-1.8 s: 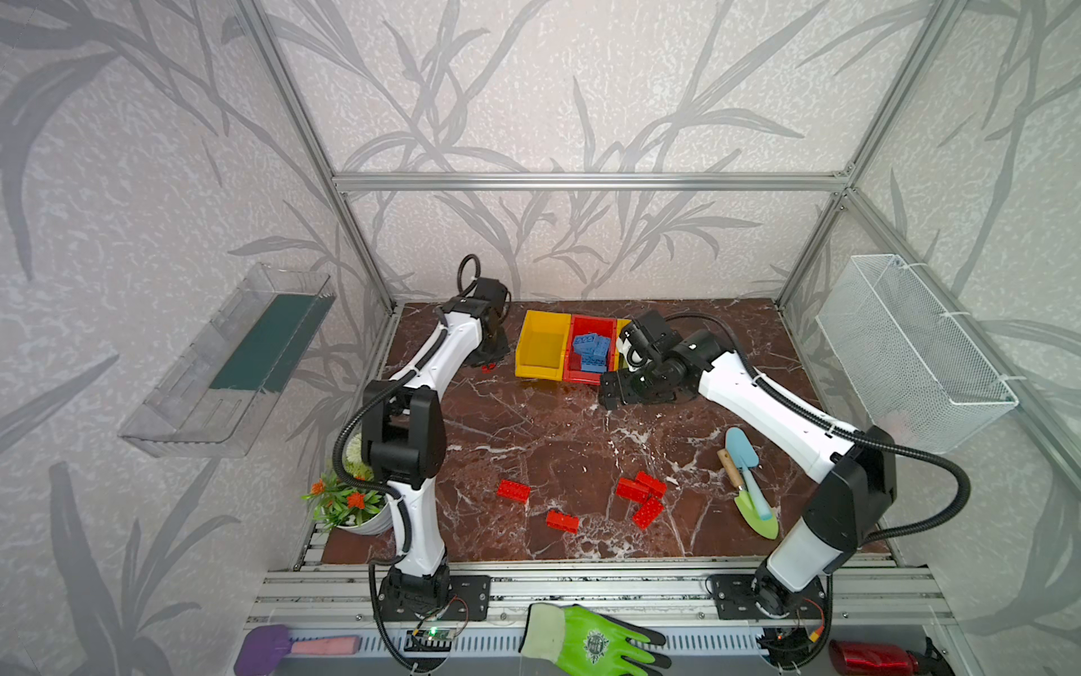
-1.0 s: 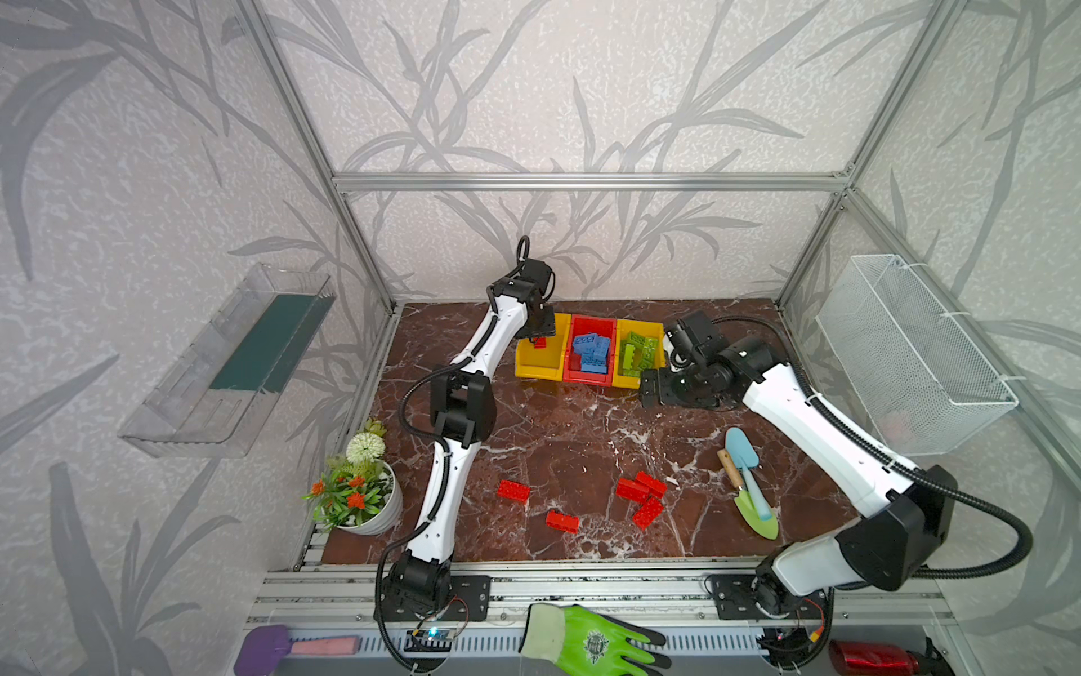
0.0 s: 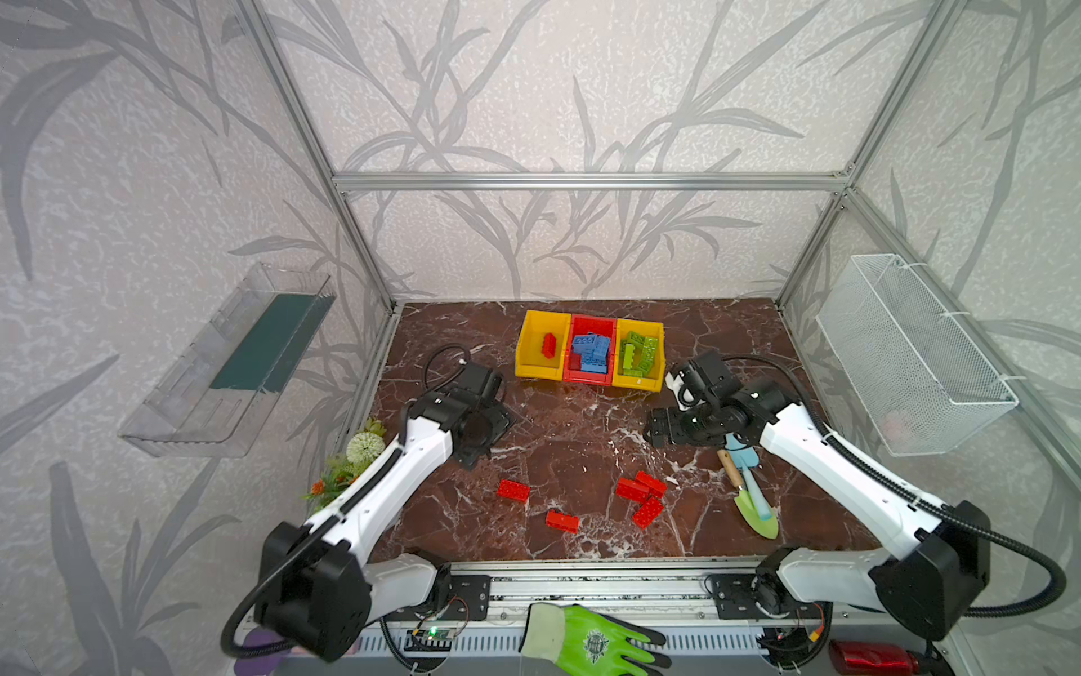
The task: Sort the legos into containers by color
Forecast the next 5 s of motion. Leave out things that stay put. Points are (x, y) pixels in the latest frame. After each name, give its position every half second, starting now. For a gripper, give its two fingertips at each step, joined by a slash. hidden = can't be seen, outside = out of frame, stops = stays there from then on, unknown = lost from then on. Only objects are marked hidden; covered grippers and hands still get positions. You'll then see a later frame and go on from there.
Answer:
red lego brick: (513, 490) (513, 490) (513, 490) (513, 490) hidden hidden hidden (535, 348) (538, 349) stops
robot's left gripper: (479, 454)/(506, 424) (474, 507)/(498, 472) (503, 505)/(526, 474) (513, 504)/(529, 483) (516, 498)/(524, 488) (526, 396)/(536, 389) (535, 335)/(546, 333) (524, 329)/(552, 328) (525, 339)/(556, 337) (529, 440)/(570, 445) (532, 506)/(576, 513)
robot's right gripper: (644, 437)/(685, 435) (639, 464)/(679, 457) (655, 468)/(696, 463) (665, 473)/(706, 469) (661, 473)/(703, 468) (655, 435)/(697, 435) (656, 406)/(697, 408) (656, 396)/(698, 399) (659, 404)/(701, 407) (672, 452)/(714, 453) (667, 477)/(708, 472)

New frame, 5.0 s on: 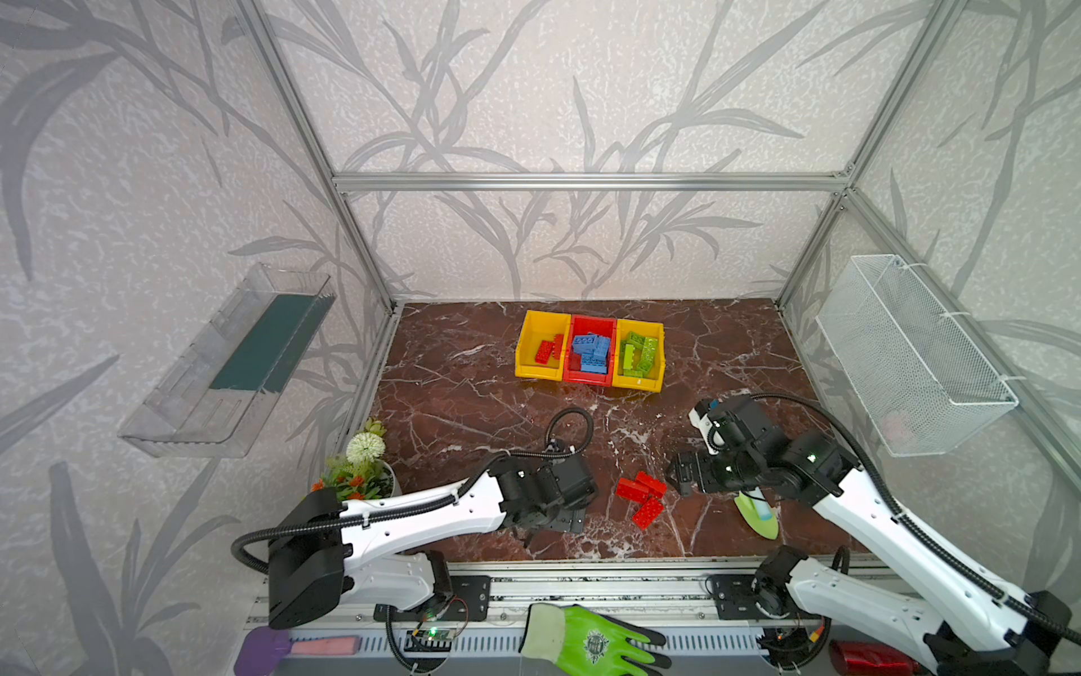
robot's left gripper: (532, 506)/(576, 513) (534, 512)/(579, 518) (539, 521)/(583, 528) (548, 521)/(579, 528) (549, 506)/(577, 512) (532, 395)/(559, 395) (535, 329)/(557, 326) (536, 327)/(570, 320) (545, 326)/(581, 319) (577, 418)/(618, 423) (607, 439)/(647, 454)
robot's right gripper: (667, 477)/(708, 472) (673, 483)/(715, 481) (677, 487)/(719, 484) (684, 493)/(727, 490) (685, 492)/(729, 489) (678, 474)/(723, 472) (668, 435)/(713, 438) (663, 414)/(708, 419) (676, 430)/(721, 436) (702, 476)/(748, 484) (721, 491)/(767, 502)

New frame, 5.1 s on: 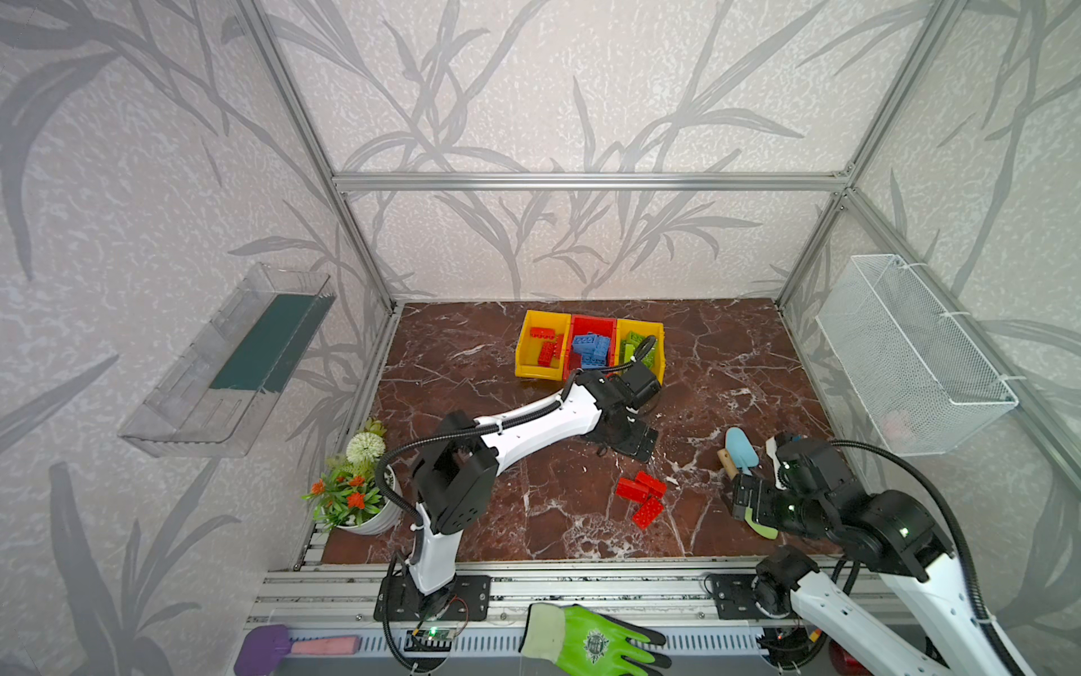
red lego brick: (650, 483) (650, 483) (650, 483) hidden hidden (638, 477) hidden (537, 338) (542, 343) (535, 355) (535, 355)
robot's left gripper: (608, 440)/(648, 456) (619, 458)/(658, 479) (634, 474)/(672, 499) (634, 470)/(670, 493) (637, 475)/(664, 491) (619, 457)/(643, 469) (569, 353)/(594, 359) (530, 335)/(553, 334) (532, 331)/(561, 328) (540, 336)/(569, 330) (565, 355)/(599, 355)
robot's right gripper: (724, 494)/(770, 507) (730, 505)/(778, 518) (741, 518)/(789, 533) (746, 524)/(796, 538) (747, 524)/(797, 539) (734, 509)/(784, 523) (695, 457)/(742, 468) (664, 415)/(708, 425) (649, 392)/(692, 400) (658, 404)/(701, 410) (691, 451)/(735, 458)

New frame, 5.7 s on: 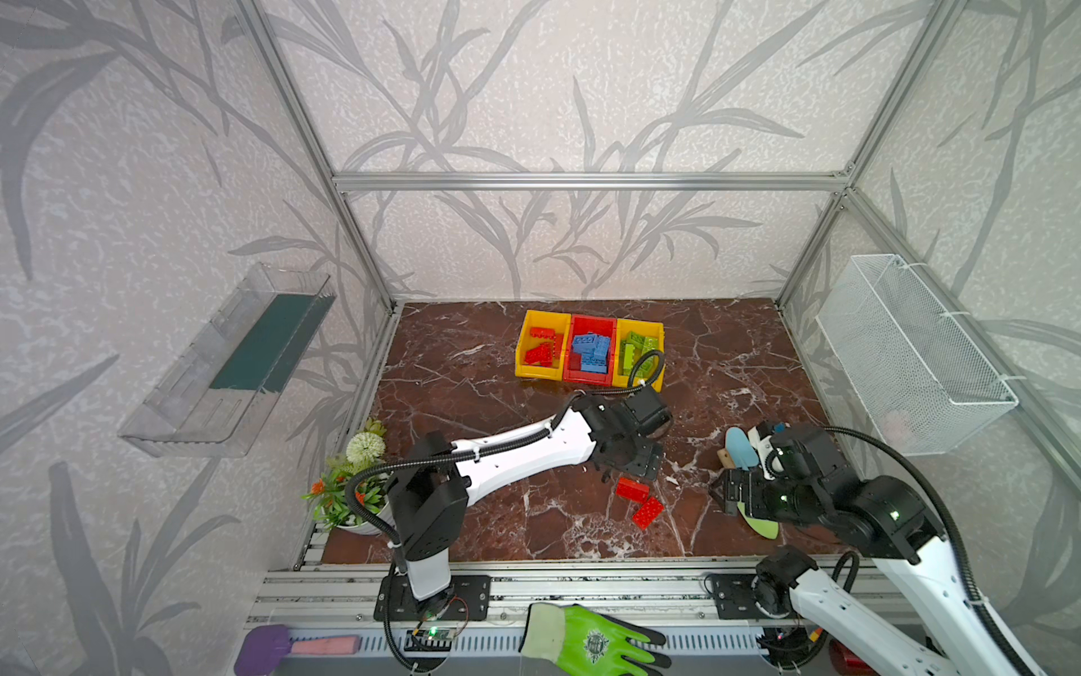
red lego brick: (632, 490) (632, 490) (633, 491) (632, 491) (622, 479) (591, 418) (561, 358) (547, 337) (540, 339) hidden (537, 341)
robot's left gripper: (611, 453)/(651, 465) (616, 480)/(655, 494) (621, 486)/(655, 499) (621, 483)/(650, 494) (611, 470)/(637, 478) (584, 417)/(610, 422) (555, 337)/(580, 337) (534, 326)/(557, 324) (533, 327)/(568, 322) (545, 335)/(582, 331) (597, 448)/(634, 462)
robot's right gripper: (711, 491)/(755, 497) (719, 504)/(764, 511) (726, 510)/(772, 517) (726, 509)/(773, 517) (724, 506)/(771, 514) (713, 491)/(759, 499) (688, 453)/(733, 460) (673, 427)/(718, 435) (663, 411)/(707, 419) (685, 438)/(730, 447) (720, 486)/(768, 495)

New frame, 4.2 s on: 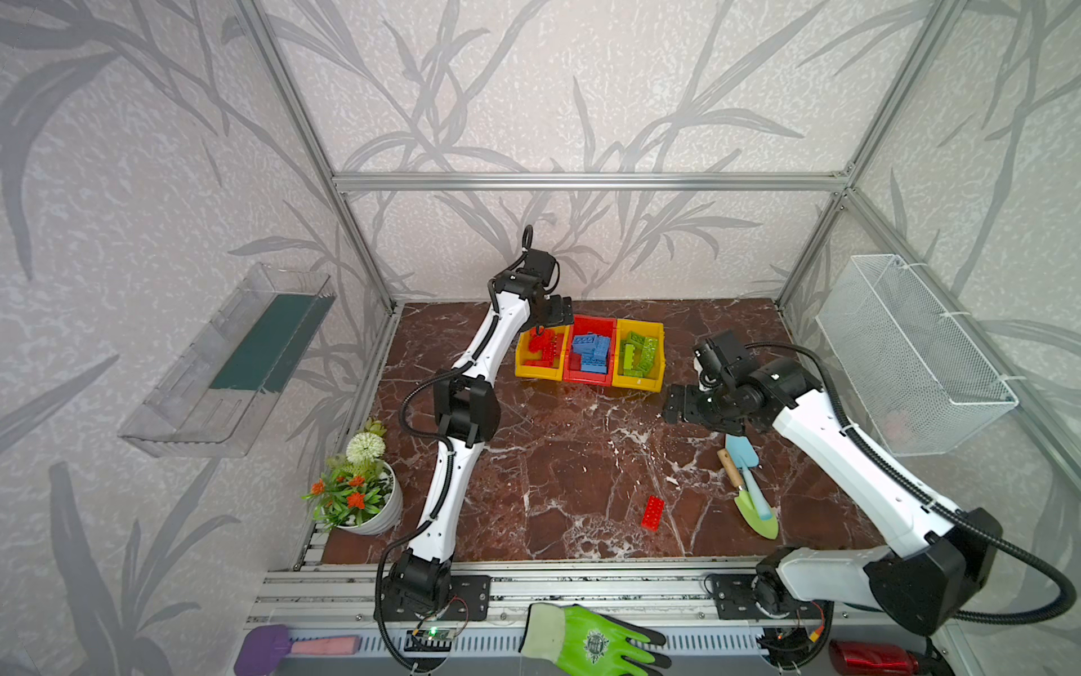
red lego brick: (652, 512) (652, 512) (652, 512) (652, 512) (652, 512) (649, 513) (637, 503) (613, 468) (568, 373) (542, 335) (552, 336)
robot's left gripper: (536, 325)/(571, 319) (575, 372)/(614, 374) (609, 474)/(645, 494) (631, 492)/(665, 514) (639, 503)/(663, 518) (642, 503)/(664, 517) (642, 503)/(651, 509) (608, 469)/(619, 474) (567, 350)/(577, 352) (539, 322)/(548, 322) (530, 319)/(565, 317)
robot's right gripper: (664, 413)/(709, 421) (704, 459)/(751, 467) (720, 490)/(768, 498) (724, 484)/(772, 496) (736, 499)/(785, 512) (735, 505)/(784, 518) (736, 507)/(784, 521) (730, 500)/(778, 514) (692, 453)/(738, 465) (669, 410)/(712, 421) (661, 388)/(703, 400)

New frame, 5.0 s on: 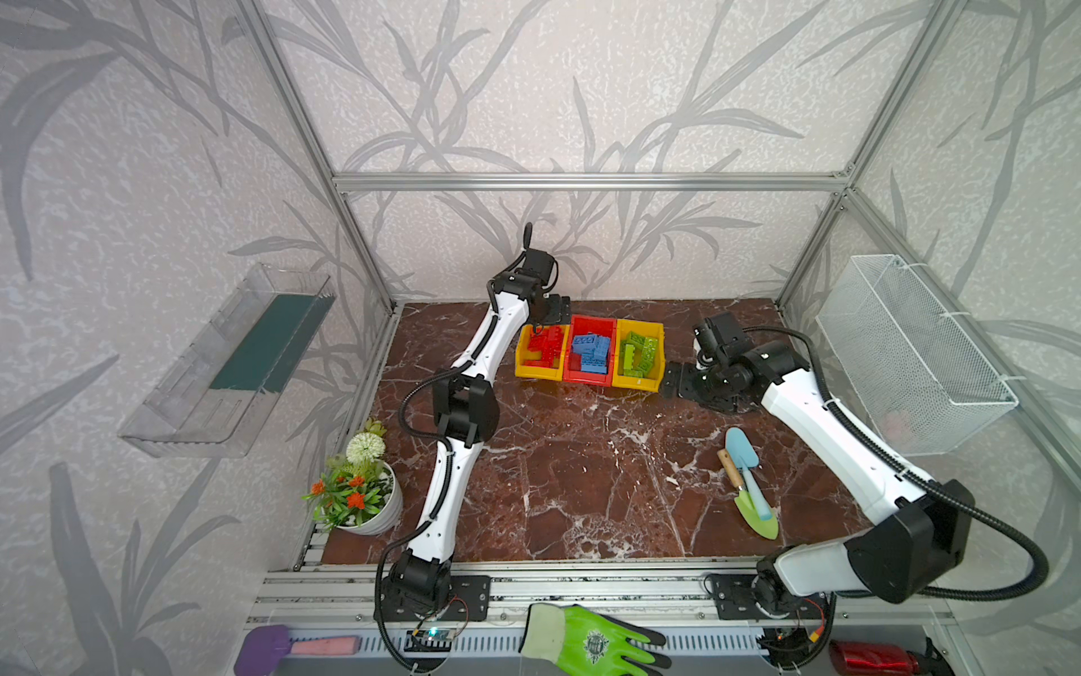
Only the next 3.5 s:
robot's left gripper: (530, 319)/(565, 317) (473, 323)/(513, 318) (401, 407)/(446, 396) (407, 409)/(449, 398) (418, 406)/(459, 396) stops
robot's right gripper: (661, 388)/(703, 400) (665, 384)/(707, 390) (671, 401)/(711, 395) (667, 390)/(706, 382) (689, 385)/(728, 378) stops

